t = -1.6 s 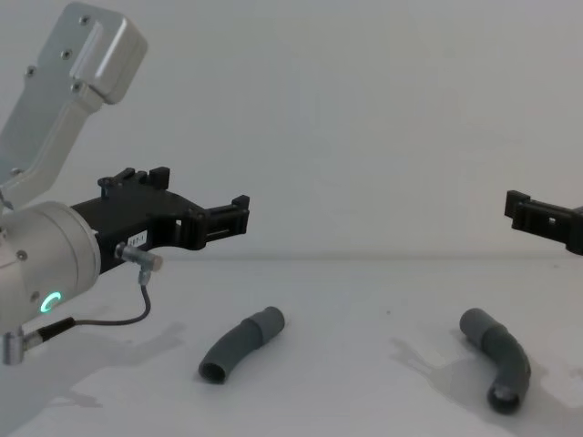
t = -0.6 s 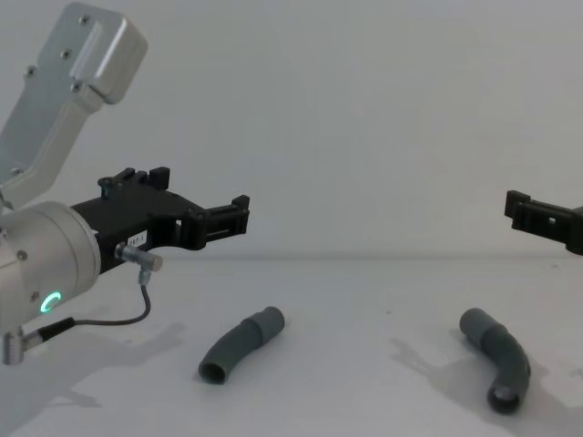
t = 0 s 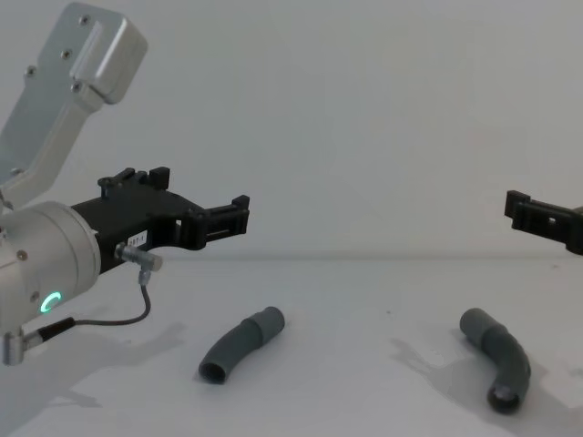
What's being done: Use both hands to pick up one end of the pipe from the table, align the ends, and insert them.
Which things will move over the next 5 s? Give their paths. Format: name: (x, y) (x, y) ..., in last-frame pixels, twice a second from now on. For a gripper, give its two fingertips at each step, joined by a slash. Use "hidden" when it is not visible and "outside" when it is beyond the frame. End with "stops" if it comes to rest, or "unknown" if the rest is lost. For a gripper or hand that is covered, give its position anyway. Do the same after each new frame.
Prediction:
left gripper: (242, 214)/(160, 181) (237, 227)/(158, 193) (234, 244)/(159, 208) (244, 273)/(178, 236) (265, 296)/(202, 262) (268, 305)/(206, 273) (270, 314)/(210, 283) (273, 323)/(214, 294) (276, 332)/(218, 304) (276, 338)/(223, 312) (266, 336)/(232, 317)

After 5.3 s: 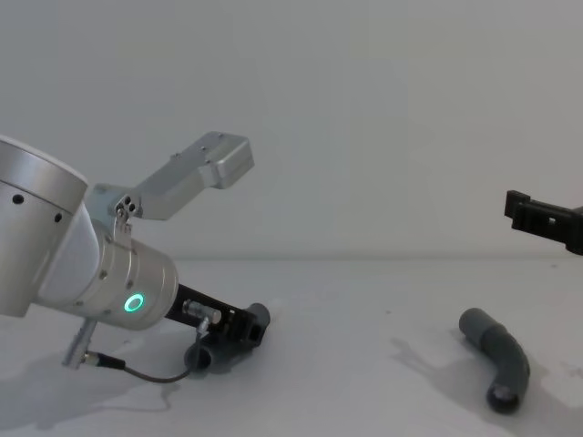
right gripper: (514, 205)/(581, 188) (514, 205)/(581, 188) (514, 205)/(581, 188) (499, 221)/(581, 205) (461, 262)/(548, 239) (454, 286)/(542, 265) (452, 315)/(538, 297) (454, 331)/(539, 313) (456, 347)/(539, 329) (460, 360)/(540, 342) (471, 361)/(542, 344)

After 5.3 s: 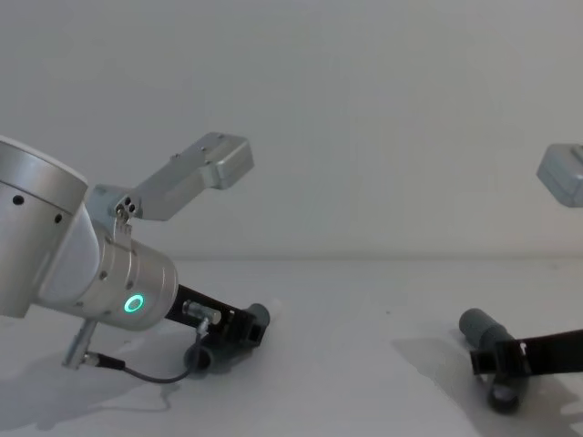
gray hose with white connector: (230, 335) (230, 335) (230, 335) (240, 308) (251, 275) (264, 252) (277, 237) (285, 233) (291, 231) (287, 244) (291, 249)
gray corrugated hose: (504, 355) (503, 356) (503, 357) (505, 325) (508, 285) (517, 261) (529, 249) (518, 256) (501, 267) (498, 269) (494, 268)
left gripper: (258, 334)/(240, 320) (258, 334)/(240, 320) (258, 334)/(240, 320) (267, 309)/(248, 294) (279, 277)/(259, 260) (291, 258)/(272, 238) (303, 246)/(286, 222) (308, 243)/(295, 217) (311, 244)/(302, 215) (305, 258)/(302, 227) (308, 262)/(306, 231)
right gripper: (478, 362)/(544, 345) (486, 363)/(532, 348) (493, 363)/(521, 350) (496, 332)/(521, 319) (498, 292)/(524, 279) (509, 272)/(534, 255) (527, 265)/(549, 241) (519, 273)/(537, 245) (505, 286)/(518, 252) (504, 292)/(517, 255) (499, 291)/(512, 255)

